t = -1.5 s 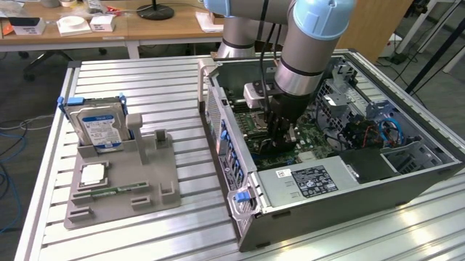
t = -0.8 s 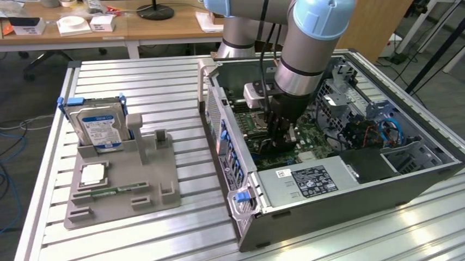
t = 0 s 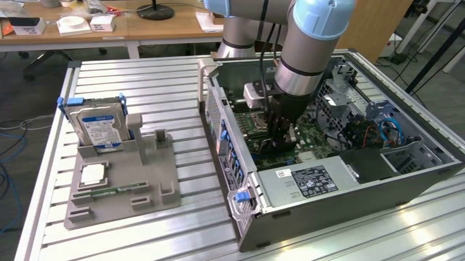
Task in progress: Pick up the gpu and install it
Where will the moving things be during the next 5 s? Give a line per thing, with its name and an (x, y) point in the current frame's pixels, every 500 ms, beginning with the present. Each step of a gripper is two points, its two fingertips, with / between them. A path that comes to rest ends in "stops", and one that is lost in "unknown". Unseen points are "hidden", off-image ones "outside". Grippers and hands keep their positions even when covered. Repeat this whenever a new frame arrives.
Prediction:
gripper: (269, 143)/(271, 149) (269, 140)/(273, 150) (270, 133)/(275, 145) (271, 129)/(277, 141) (273, 133)/(275, 138) (274, 135)/(274, 135) stops

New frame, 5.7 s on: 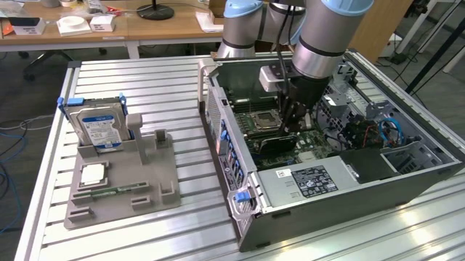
gripper: (283, 135)/(283, 135) (283, 135)/(283, 135) (283, 136)/(283, 136) (282, 139)/(282, 139) (282, 138)/(282, 138) (282, 134)/(282, 134) (274, 132)/(274, 132) (266, 130)/(266, 130) (256, 129)/(256, 129) (246, 130)/(246, 131) (244, 131)/(244, 131)

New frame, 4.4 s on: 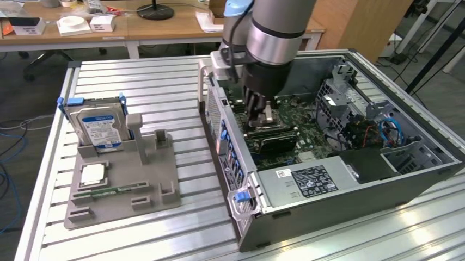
gripper: (248, 130)/(248, 130) (244, 131)/(244, 131) (243, 131)/(243, 131) (244, 131)/(244, 131) (242, 132)/(242, 132) (241, 132)/(241, 132) (241, 133)/(241, 133) (240, 133)/(240, 134) (243, 133)/(243, 133) (238, 133)/(238, 134) (238, 134)/(238, 134)

